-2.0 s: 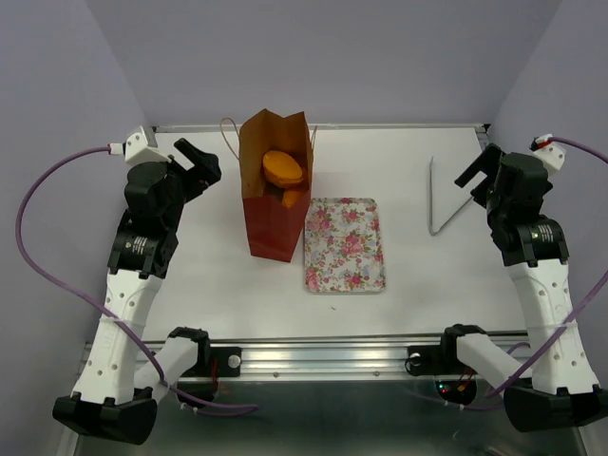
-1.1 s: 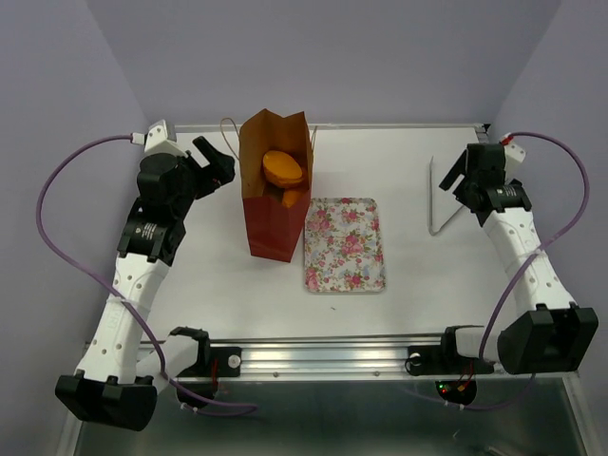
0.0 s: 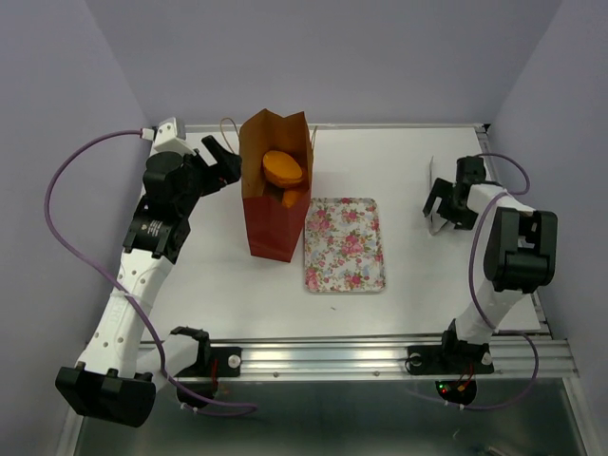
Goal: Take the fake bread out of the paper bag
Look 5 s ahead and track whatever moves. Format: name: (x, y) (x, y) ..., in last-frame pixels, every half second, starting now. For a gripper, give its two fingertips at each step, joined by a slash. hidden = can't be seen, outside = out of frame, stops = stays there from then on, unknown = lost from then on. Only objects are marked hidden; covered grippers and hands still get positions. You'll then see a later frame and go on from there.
red paper bag: (275, 185) (275, 185) (275, 185) (275, 185) (275, 185) (275, 185) (275, 185) (275, 185) (274, 180) (253, 177) (261, 190)
metal tongs: (445, 200) (446, 199) (447, 195) (448, 189) (449, 187) (440, 154) (413, 153) (410, 156) (410, 157) (408, 159) (388, 173)
oval bread slice: (282, 168) (282, 168) (282, 168) (282, 168) (282, 168) (282, 168) (282, 168) (282, 168) (282, 166) (253, 160) (262, 175)
long orange bread loaf: (293, 191) (293, 191) (293, 191) (293, 191) (293, 191) (293, 191) (293, 191) (293, 191) (291, 188) (246, 183) (254, 193)
robot's left gripper: (209, 168)/(239, 157) (208, 164)/(238, 154) (202, 165)/(233, 153) (200, 170)/(231, 158) (199, 175)/(230, 162) (200, 177)/(231, 163) (202, 169)/(233, 157) (220, 170)/(252, 161) (237, 154)/(237, 154) (228, 138)/(228, 138) (255, 177)/(255, 177)
robot's right gripper: (428, 215)/(455, 227) (433, 211)/(459, 222) (433, 202)/(460, 213) (442, 197)/(453, 202) (444, 198)/(449, 200) (430, 164)/(436, 166) (416, 165)/(424, 166) (414, 168)/(422, 169) (414, 169)/(422, 171) (415, 168)/(424, 169) (390, 188)/(398, 186)

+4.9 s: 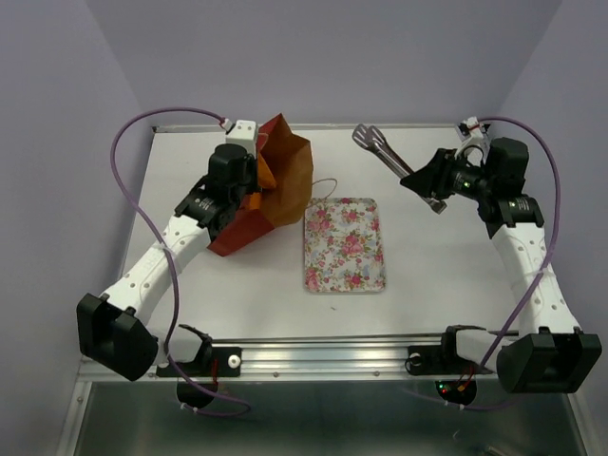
red paper bag: (259, 186) (267, 203) (268, 203) (268, 205) (268, 205) (266, 204) (264, 203) (262, 202) (259, 204) (257, 206) (256, 207)
metal tongs: (395, 166) (360, 200) (323, 225) (310, 207) (295, 203) (298, 200) (307, 199) (322, 204) (367, 210) (375, 235) (359, 253)
oval bread slice: (260, 173) (268, 184) (269, 184) (269, 186) (269, 186) (273, 180) (278, 176) (287, 176) (342, 174) (354, 204) (335, 226)
long orange bread loaf: (254, 193) hidden hidden hidden hidden hidden hidden hidden hidden (244, 209) (244, 209)
robot's left gripper: (250, 170)/(250, 170) (266, 182)/(266, 182) (268, 181)/(268, 181) (268, 183)/(268, 183) (268, 184)/(268, 184) (267, 184)/(267, 184) (260, 181)/(260, 181) (256, 180)/(256, 180) (254, 181)/(254, 181) (247, 182)/(247, 182) (245, 182)/(245, 182)
robot's right gripper: (401, 180)/(409, 180) (366, 215)/(373, 211) (327, 235)/(338, 231) (313, 214)/(328, 210) (301, 210)/(316, 205) (299, 210)/(309, 207) (308, 201)/(318, 198) (324, 216)/(334, 213) (372, 212)/(383, 211) (380, 245)/(392, 245) (355, 256)/(365, 256)

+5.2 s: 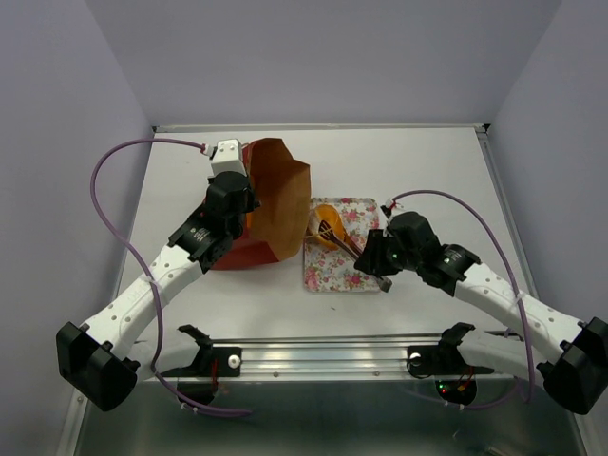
red paper bag: (256, 207) (256, 207) (256, 207) (256, 207) (256, 211) (255, 218) (256, 220) (259, 221) stops
metal tongs: (353, 255) (356, 253) (362, 241) (358, 218) (332, 211) (302, 216) (288, 218) (274, 226) (266, 225) (264, 225) (260, 225)
oval bread slice: (327, 226) (328, 228) (329, 230) (331, 231) (331, 231) (331, 232) (332, 232) (332, 233) (336, 231) (344, 231) (345, 231)
robot's left gripper: (245, 182)/(245, 182) (245, 183)/(245, 183) (246, 183)/(246, 183) (248, 184)/(248, 184) (250, 188)/(250, 188) (246, 197)/(246, 197) (257, 206)/(257, 206) (261, 210)/(261, 210) stops
robot's right gripper: (356, 264)/(365, 263) (356, 262)/(374, 261) (361, 256)/(377, 255) (369, 223)/(383, 223) (327, 231)/(337, 227) (303, 229)/(312, 228) (291, 235)/(302, 234) (278, 231)/(290, 231) (270, 227)/(282, 228) (270, 228)/(283, 228) (264, 224)/(280, 224)

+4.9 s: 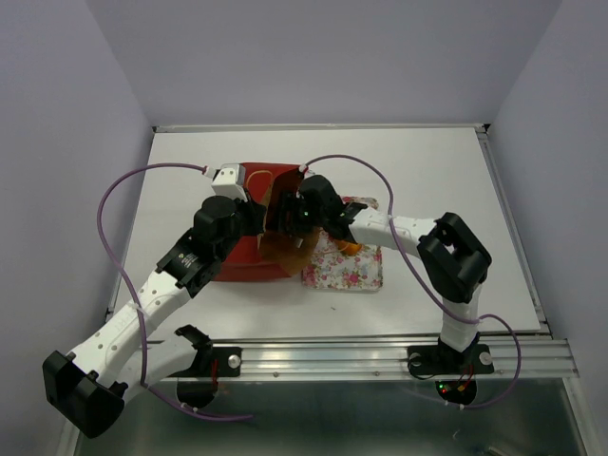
metal tongs: (261, 225) (254, 225) (259, 224) (276, 218) (295, 210) (324, 195) (369, 202) (393, 233) (383, 236) stops
long orange bread loaf: hidden hidden hidden hidden (278, 201) (299, 181) (349, 186) (382, 224) (369, 228) stops
robot's left gripper: (264, 207)/(264, 207) (266, 207)/(266, 207) (261, 207)/(261, 207) (251, 202)/(251, 202) (250, 202)/(250, 202) (249, 199)/(249, 199) (246, 196)/(246, 196) (248, 199)/(248, 199) (245, 199)/(245, 199) stops
robot's right gripper: (268, 225)/(283, 226) (260, 228)/(272, 229) (264, 230)/(272, 230) (276, 219)/(285, 217) (298, 221)/(308, 219) (326, 208)/(336, 206) (380, 204)/(392, 205) (392, 240)/(404, 241) (379, 246)/(390, 245) stops

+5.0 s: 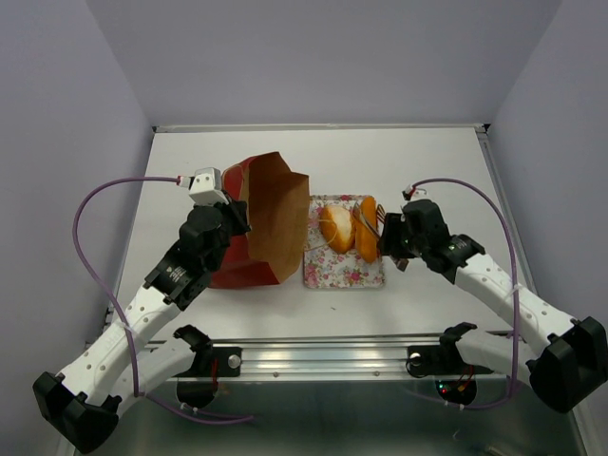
metal tongs: (381, 235) (385, 209) (344, 199) (304, 232) (280, 238) (267, 240) (267, 237) (271, 233) (269, 224) (269, 238) (264, 241)
robot's left gripper: (243, 202)/(243, 202) (245, 202)/(245, 202) (245, 202)/(245, 202) (248, 203)/(248, 203) (253, 202)/(253, 202) (255, 202)/(255, 202) (259, 203)/(259, 203) (258, 201)/(258, 201) (249, 202)/(249, 202) (250, 205)/(250, 205) (253, 206)/(253, 206)
robot's right gripper: (379, 243)/(394, 244) (381, 219)/(395, 219) (348, 216)/(356, 212) (309, 244)/(316, 240) (282, 250)/(292, 244) (273, 251)/(288, 242) (270, 255)/(285, 245) (278, 247)/(282, 245) (279, 232)/(288, 227) (275, 252)/(291, 243) (267, 257)/(282, 248)

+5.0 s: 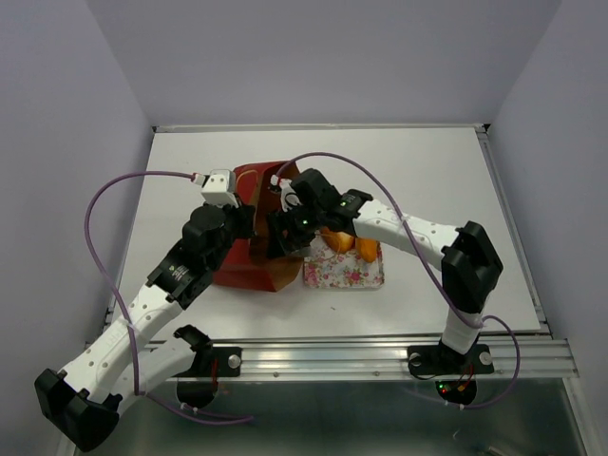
red paper bag: (258, 226) (258, 225) (258, 226) (257, 225) (254, 221) (249, 221) stops
metal tongs: (264, 241) (257, 242) (257, 242) (276, 231) (301, 205) (364, 195) (367, 249) (361, 268) (358, 272) (363, 242) (356, 271)
small knotted bread roll: hidden hidden hidden (252, 219) (274, 187) (342, 167) (344, 232) (341, 260) (335, 269) (337, 228) (332, 268)
robot's left gripper: (253, 206)/(253, 206) (254, 207)/(254, 207) (253, 207)/(253, 207) (245, 203)/(245, 203) (239, 202)/(239, 202) stops
robot's right gripper: (267, 257)/(282, 248) (262, 262)/(276, 254) (264, 259)/(272, 254) (278, 239)/(287, 234) (305, 215)/(316, 211) (365, 207)/(378, 205) (367, 261)/(378, 258) (361, 283)/(373, 278) (360, 280)/(376, 275) (365, 251)/(380, 247) (357, 280)/(372, 275)

